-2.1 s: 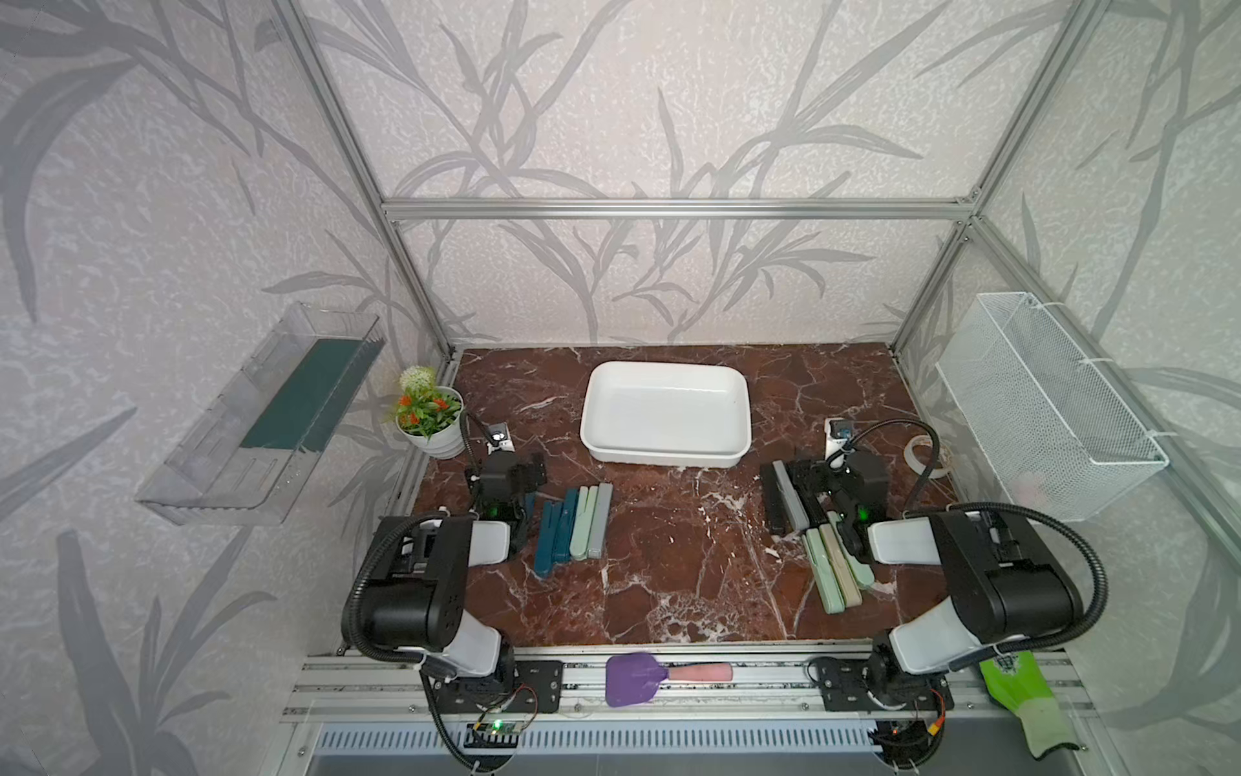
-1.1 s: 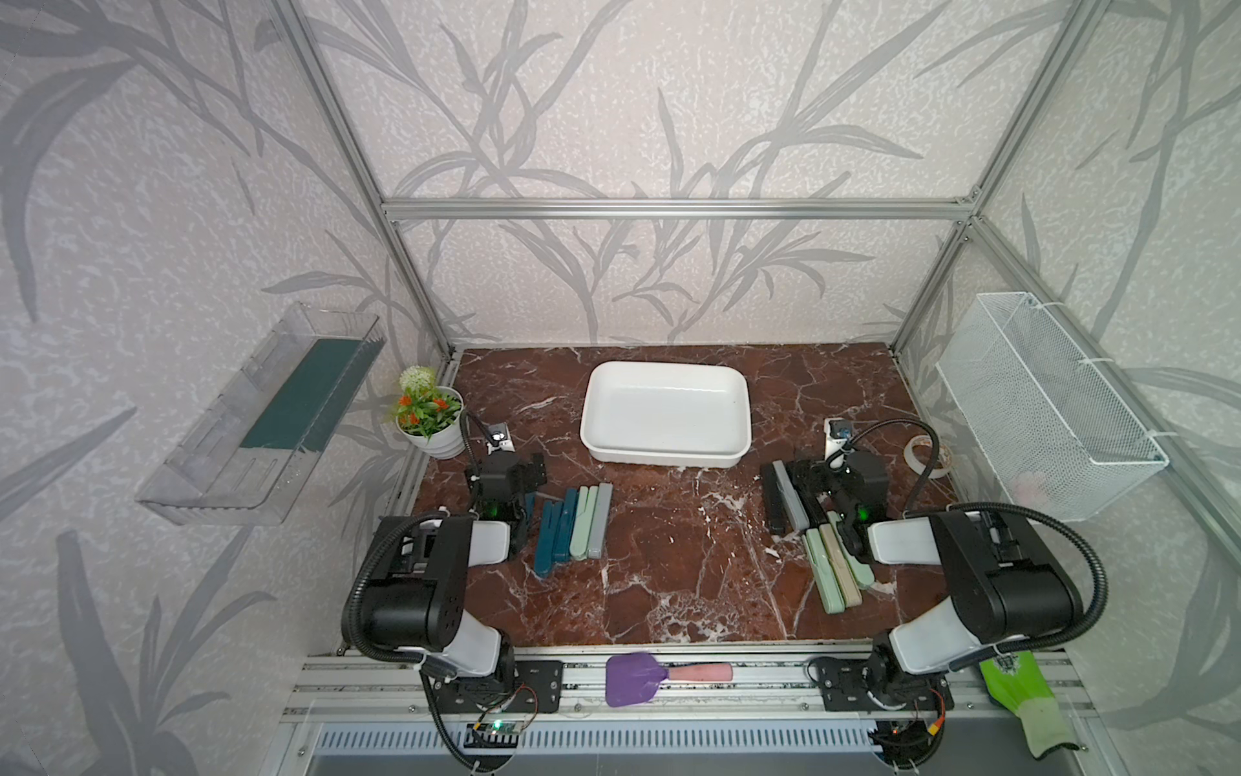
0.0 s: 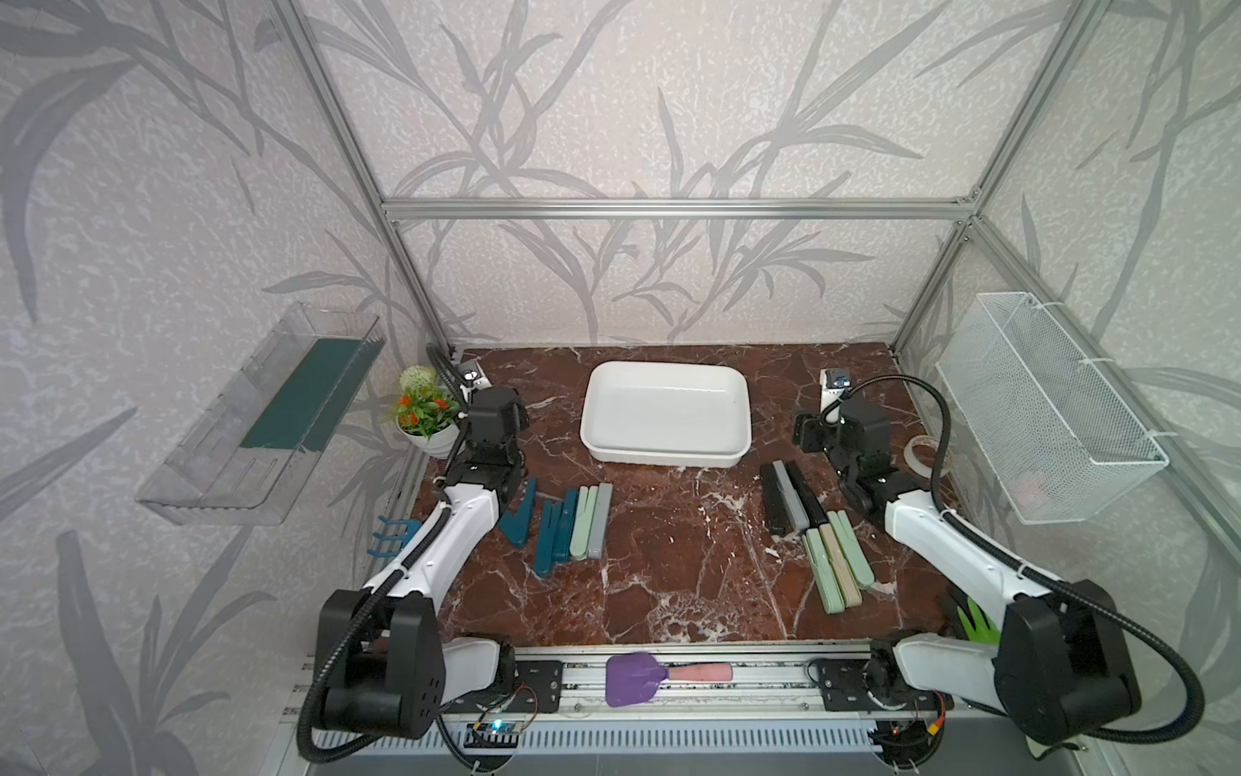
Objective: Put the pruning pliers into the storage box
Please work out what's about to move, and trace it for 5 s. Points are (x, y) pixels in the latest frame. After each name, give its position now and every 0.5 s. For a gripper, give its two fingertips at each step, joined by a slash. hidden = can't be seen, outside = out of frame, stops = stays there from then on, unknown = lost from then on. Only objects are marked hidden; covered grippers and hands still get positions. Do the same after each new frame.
black pruning pliers: (772, 499) (772, 499) (772, 499) (772, 499) (772, 499) (771, 495) (736, 460) (655, 398) (620, 394) (615, 402) (610, 407)
robot's left gripper: (471, 403)/(504, 390) (558, 425)/(590, 423) (572, 430)/(601, 435) (571, 432)/(600, 437) (571, 431)/(600, 436) (570, 430)/(600, 436) (546, 428)/(574, 426) (547, 412)/(571, 404) (569, 402)/(586, 394) (588, 416)/(600, 411) (588, 422)/(600, 416)
robot's right gripper: (797, 407)/(834, 406) (767, 493)/(796, 490) (768, 515)/(794, 515) (761, 513)/(782, 513) (764, 508)/(775, 507) (764, 507)/(776, 506) (742, 467)/(754, 466) (653, 408)/(664, 407) (615, 395)/(624, 395) (609, 402)/(619, 403) (602, 400)/(615, 404)

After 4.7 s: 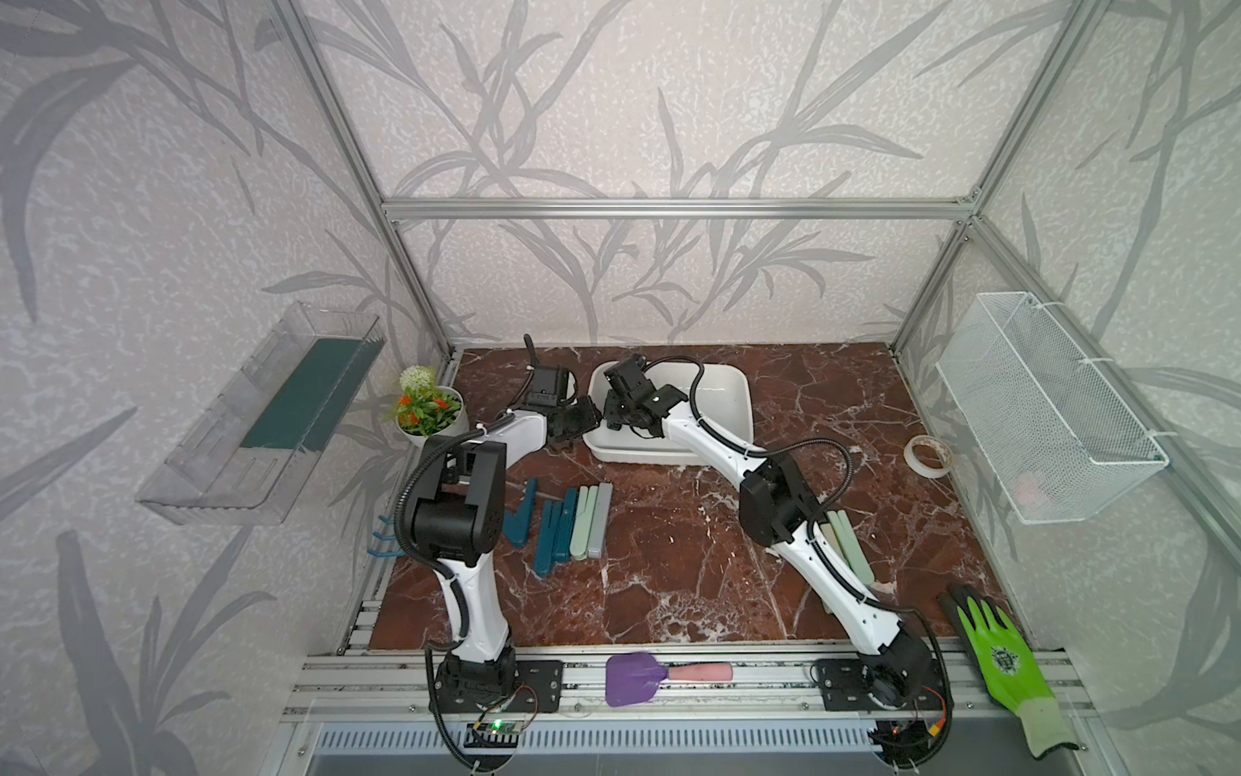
grey pruning pliers: hidden hidden (791, 497) (791, 497) (791, 497) (791, 497) (791, 496) (791, 495) (775, 475) (735, 425) (705, 398)
robot's left gripper: (589, 421)/(601, 415) (588, 422)/(599, 416) (585, 417)/(596, 412) (578, 420)/(590, 416) (579, 421)/(590, 417) (581, 423)/(592, 419) (584, 424)/(596, 420) (587, 424)/(598, 421) (589, 424)/(599, 421) (599, 427)/(605, 425) (618, 430)/(621, 430)
robot's right gripper: (606, 402)/(615, 404) (600, 398)/(617, 403) (626, 363)/(645, 365) (756, 412)/(777, 409) (787, 499)/(805, 497) (784, 505)/(802, 503) (784, 512)/(803, 511) (786, 516)/(800, 515) (785, 503)/(797, 502) (759, 456)/(771, 454) (678, 416)/(688, 414)

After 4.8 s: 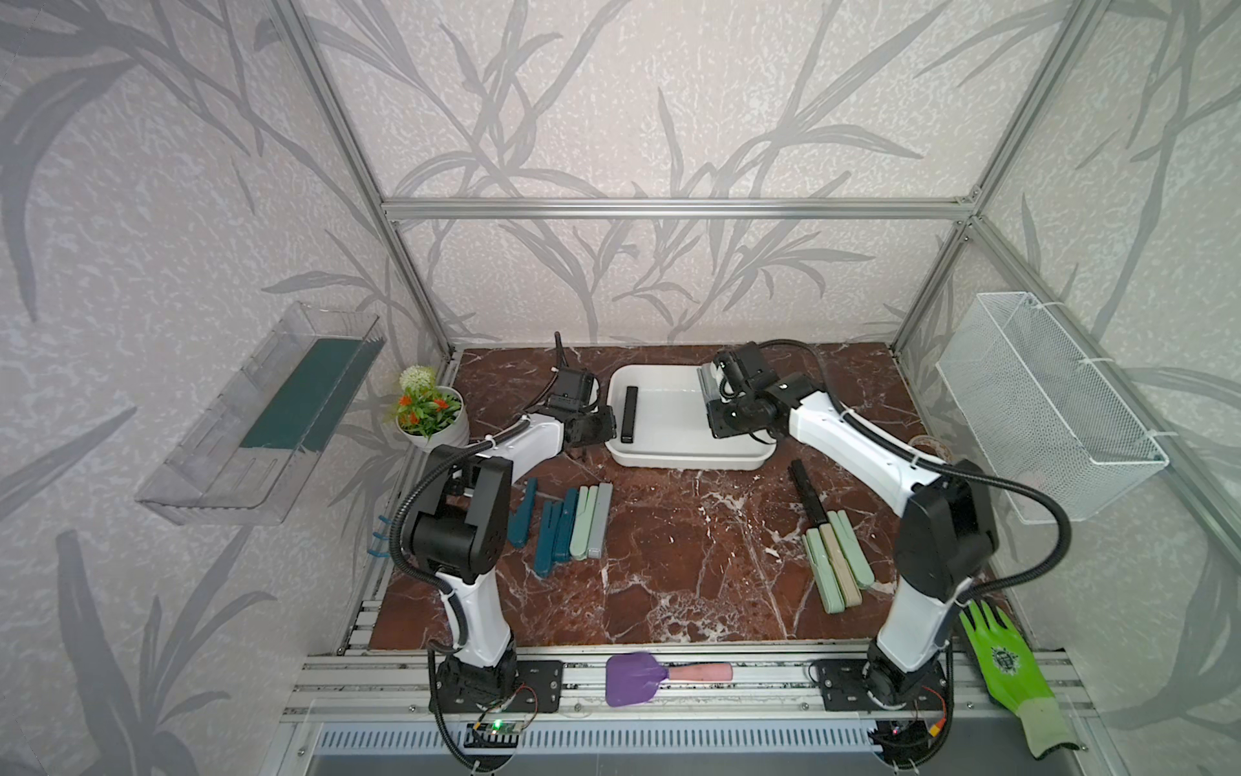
grey pruning pliers: (712, 396) (694, 401) (677, 406) (659, 411) stops
robot's right gripper: (708, 421)/(719, 419) (663, 427)/(674, 427) (660, 434)/(670, 435) (649, 424)/(659, 425) (643, 420)/(659, 422) (647, 418)/(658, 420) (644, 415)/(654, 417) (644, 405)/(659, 408) (729, 381)/(745, 382) (817, 489)/(838, 490) (802, 500)/(822, 500)

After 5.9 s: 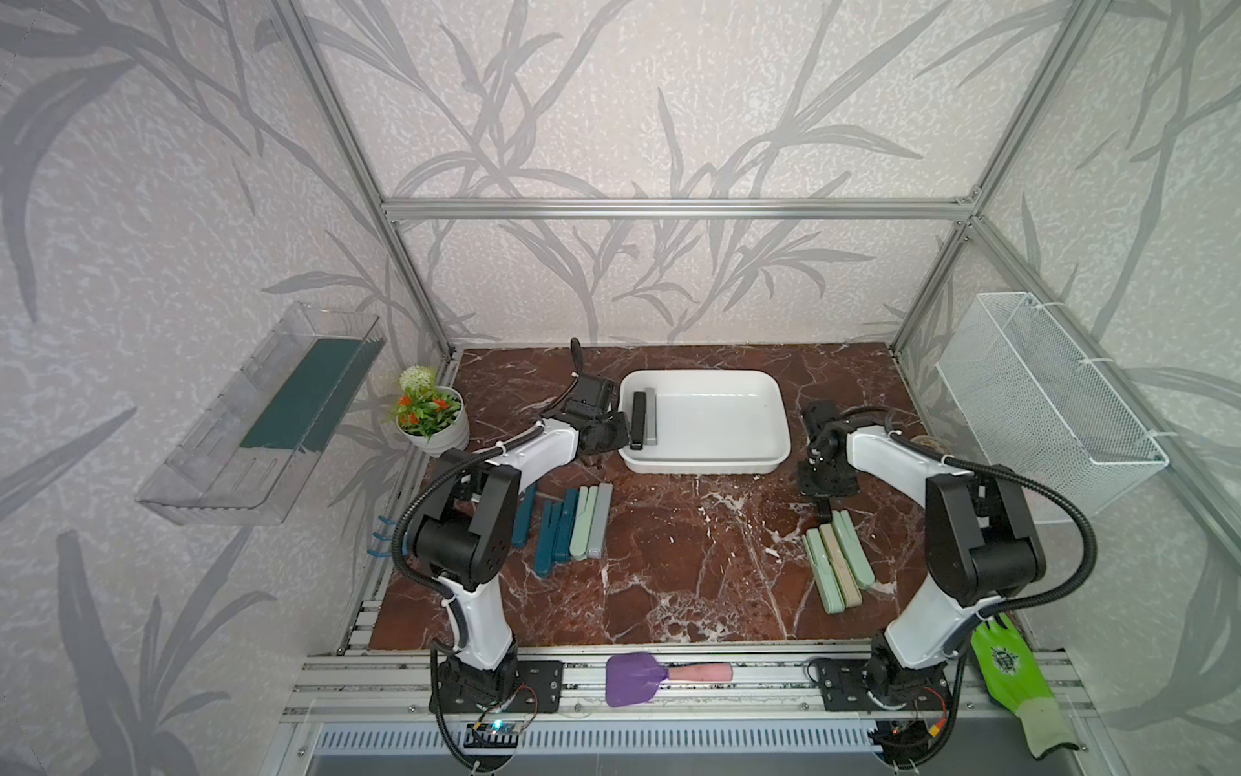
black pruning pliers: (818, 487) (788, 424) (704, 414) (679, 422) (674, 422) stops
robot's right gripper: (811, 493)/(823, 493) (797, 424)/(810, 423) (685, 413)/(696, 412) (670, 424)/(680, 424) (665, 420)/(675, 422) (661, 418)/(675, 421) (663, 414)/(678, 416) (660, 412)/(671, 415) (662, 406)/(677, 410) (754, 411)/(773, 411) (811, 538)/(828, 540)

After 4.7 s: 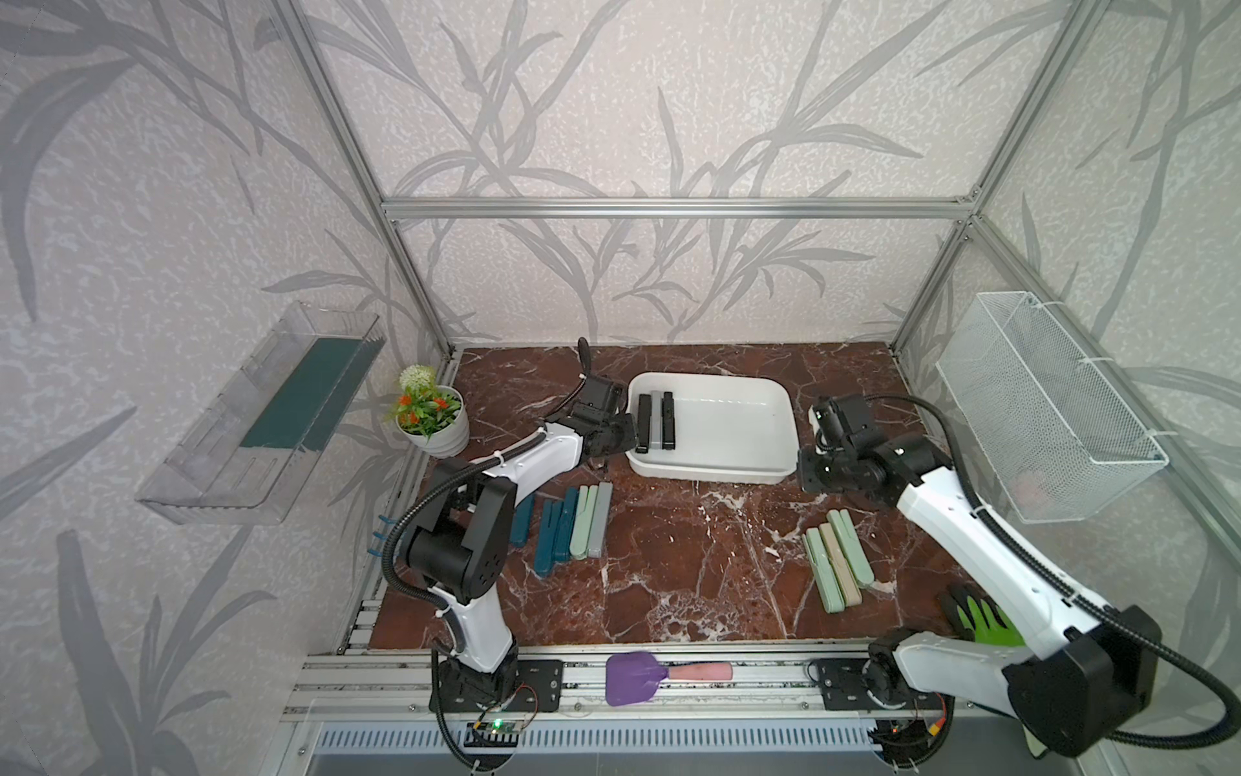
light green pruning pliers: (824, 570) (824, 570) (824, 570) (824, 570) (824, 570) (824, 570) (824, 571) (821, 571) (816, 566) (811, 526) (746, 455)
robot's right gripper: (797, 473)/(814, 473) (811, 551)/(827, 554) (816, 564)/(833, 568) (821, 577)/(839, 582) (819, 580)/(836, 585) (819, 581)/(836, 585) (817, 582)/(835, 587) (816, 586)/(835, 590) (810, 582)/(823, 585) (808, 555)/(821, 557) (730, 450)/(742, 450)

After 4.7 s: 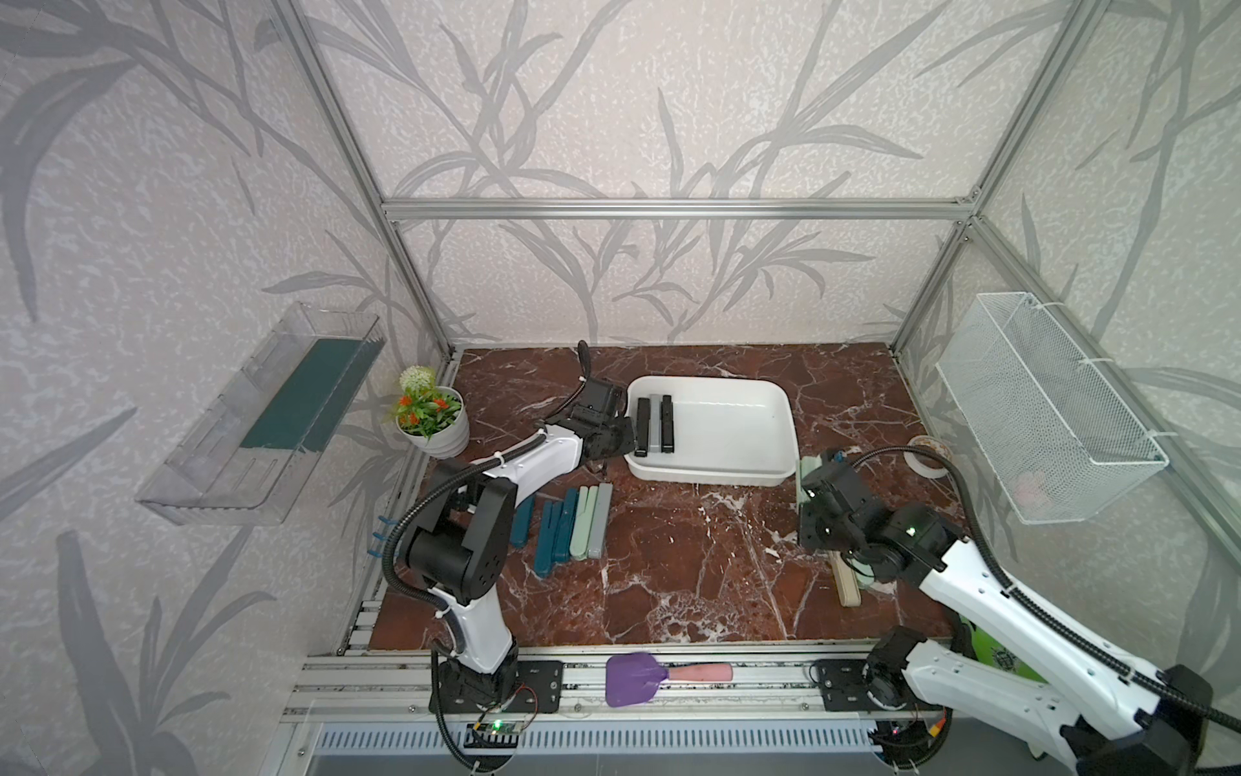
light green pruning pliers: (809, 501) (704, 425) (690, 417) (686, 423) (683, 423) stops
robot's right gripper: (799, 517)/(811, 518) (692, 432)/(703, 431) (683, 427)/(692, 427) (680, 430)/(690, 431) (676, 428)/(687, 430) (670, 426)/(684, 429) (680, 405)/(694, 407) (825, 487)/(844, 490) (837, 551)/(857, 558) (830, 571)/(856, 581) (827, 576)/(853, 587)

